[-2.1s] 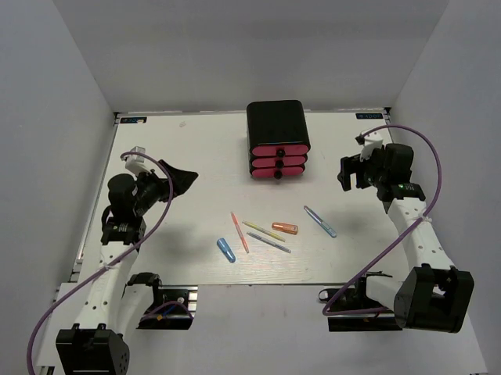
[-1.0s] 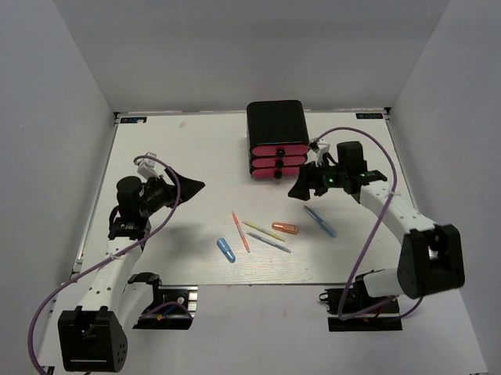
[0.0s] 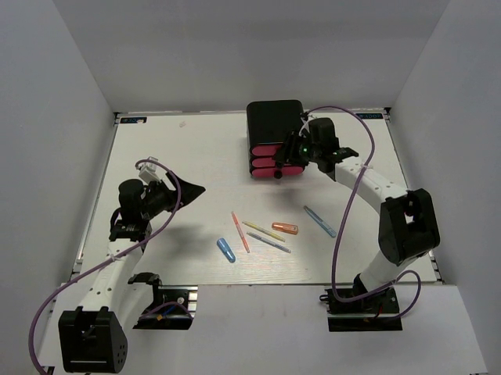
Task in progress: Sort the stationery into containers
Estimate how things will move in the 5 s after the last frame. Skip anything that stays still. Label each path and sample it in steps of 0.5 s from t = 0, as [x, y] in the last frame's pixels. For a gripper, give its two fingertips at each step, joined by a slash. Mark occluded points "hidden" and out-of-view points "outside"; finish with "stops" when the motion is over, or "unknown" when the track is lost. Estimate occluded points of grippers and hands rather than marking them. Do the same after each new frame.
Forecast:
short blue correction tape: [226, 250] [226, 250] [226, 250] [226, 250] [226, 250] [226, 250] [226, 250] [226, 250] [230, 238] [252, 191] [275, 143]
robot's left gripper: [192, 194]/[204, 188] [191, 194]/[203, 188] [191, 194]/[203, 188] [192, 198]/[204, 192] [198, 207]/[209, 200] [203, 226]/[214, 219] [215, 240]/[229, 235] [218, 250]/[233, 246] [224, 246]/[231, 244] [252, 179]/[260, 182] [275, 135]/[279, 141]
robot's right gripper: [273, 157]/[282, 159] [274, 156]/[283, 158] [275, 151]/[281, 153] [277, 160]/[284, 162] [274, 165]/[291, 170] [278, 192]/[296, 190] [290, 208]/[305, 191] [294, 205]/[305, 193] [295, 210]/[308, 196] [296, 212]/[296, 212] [296, 214]/[296, 212]

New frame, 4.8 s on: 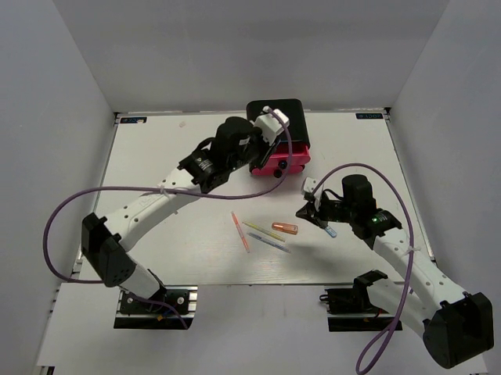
short blue correction tape: [275, 143] hidden hidden [280, 152] stops
short orange correction tape: [285, 228] [285, 228] [285, 228] [285, 228] [285, 228] [284, 227] [280, 210] [274, 166] [273, 146] hidden hidden
robot's left gripper: [268, 142]/[274, 148] [277, 137]/[281, 143] [279, 135]/[284, 143] [274, 126]/[287, 144] [223, 160]/[247, 171] [209, 197]/[233, 198] [211, 206]/[234, 205] [215, 206]/[237, 205] stops
robot's right gripper: [296, 214]/[296, 213] [296, 214]/[297, 211] [293, 223]/[296, 209] [293, 225]/[292, 210] [297, 235]/[293, 220] [294, 233]/[292, 219] [291, 223]/[290, 216] [283, 171]/[284, 164] [283, 151]/[284, 143] [286, 151]/[288, 139] [284, 158]/[284, 158]

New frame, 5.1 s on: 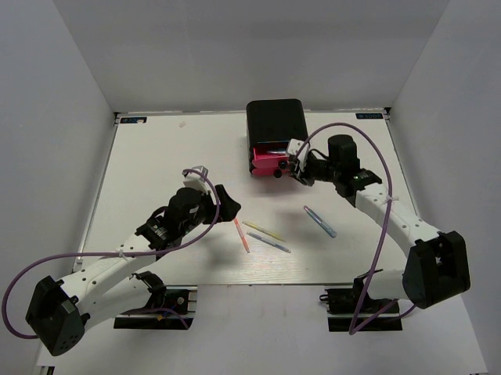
robot's left gripper: [217, 206]/[239, 205] [219, 207]/[240, 206] [219, 207]/[240, 206] [219, 207]/[241, 206] [219, 208]/[241, 206] [222, 208]/[244, 206] [228, 205]/[248, 203] [232, 202]/[253, 200] [245, 189]/[264, 185] [265, 170]/[278, 166] [272, 165]/[284, 160]
robot's right gripper: [284, 172]/[286, 167] [282, 181]/[294, 176] [278, 173]/[289, 174] [278, 167]/[284, 167] [276, 160]/[282, 160] [276, 155]/[282, 155] [277, 154]/[283, 154] [273, 150]/[284, 150] [288, 181]/[300, 176] [312, 181]/[312, 181] [317, 180]/[317, 180]

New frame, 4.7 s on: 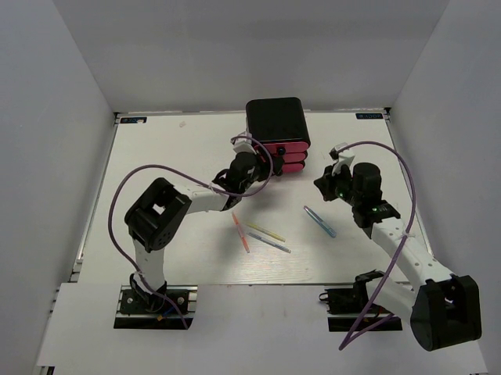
light blue utility knife: [320, 222] [320, 222] [320, 222] [320, 222] [320, 222] [320, 222] [319, 220] [311, 201] [303, 182] [293, 166] [282, 160]
robot's left gripper: [270, 165]/[283, 160] [271, 165]/[283, 161] [273, 163]/[285, 158] [274, 163]/[284, 159] [276, 165]/[283, 162] [275, 177]/[286, 173] [267, 188]/[283, 184] [240, 195]/[261, 192] [223, 204]/[243, 199] stops
robot's right gripper: [315, 181]/[315, 181] [318, 181]/[318, 181] [319, 182]/[319, 182] [319, 182]/[319, 182] [316, 186]/[321, 184] [308, 200]/[318, 193] [313, 220]/[321, 210] [318, 224]/[323, 218] [313, 207]/[313, 206] [292, 168]/[292, 165] [281, 161]/[281, 158]

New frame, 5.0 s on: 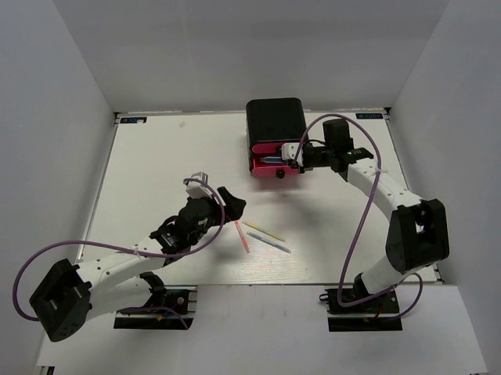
robot's right gripper: [281, 161]/[281, 158] [278, 165]/[278, 154] [280, 163]/[280, 163] [285, 207]/[293, 200] [277, 175]/[287, 176] [278, 172]/[284, 173] [277, 170]/[283, 171] [276, 165]/[282, 166] [275, 161]/[284, 163] [285, 175]/[287, 175] [292, 171]/[292, 171]

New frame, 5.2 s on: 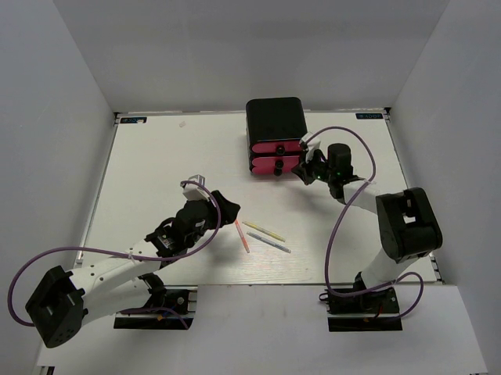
robot's left gripper: [222, 209]/[238, 205] [223, 209]/[239, 205] [223, 209]/[239, 206] [229, 210]/[246, 206] [262, 188]/[274, 183] [263, 173]/[274, 165] [270, 173]/[278, 167] [274, 172]/[281, 166] [275, 172]/[280, 168] [271, 191]/[280, 185] [263, 196]/[276, 187]
robot's right gripper: [292, 169]/[292, 169] [293, 161]/[293, 161] [291, 156]/[291, 156] [286, 176]/[294, 167] [311, 180]/[311, 180] [317, 183]/[317, 183] [318, 185]/[318, 185] [318, 185]/[318, 185] [317, 185]/[319, 184] [304, 195]/[313, 187] [302, 209]/[302, 209]

